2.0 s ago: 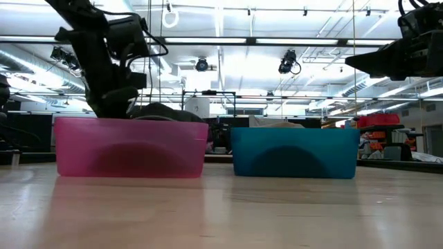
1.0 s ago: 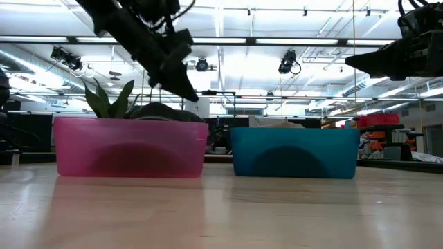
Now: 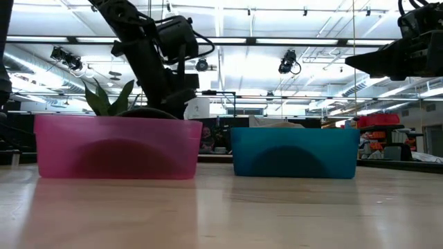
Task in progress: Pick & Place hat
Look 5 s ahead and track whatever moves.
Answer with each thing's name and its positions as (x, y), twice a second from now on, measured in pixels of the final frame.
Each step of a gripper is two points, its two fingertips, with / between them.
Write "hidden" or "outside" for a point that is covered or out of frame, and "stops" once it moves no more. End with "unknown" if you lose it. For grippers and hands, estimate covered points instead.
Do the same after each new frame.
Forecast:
robot's left gripper: (184, 139)/(185, 139) (196, 125)/(197, 125) (212, 98)/(212, 97) (220, 58)/(220, 58) (192, 82)/(192, 82) (164, 71)/(165, 70) (143, 70)/(143, 69) (132, 66)/(132, 65) (125, 70)/(125, 69) (122, 67)/(121, 66) (122, 65)/(121, 64)

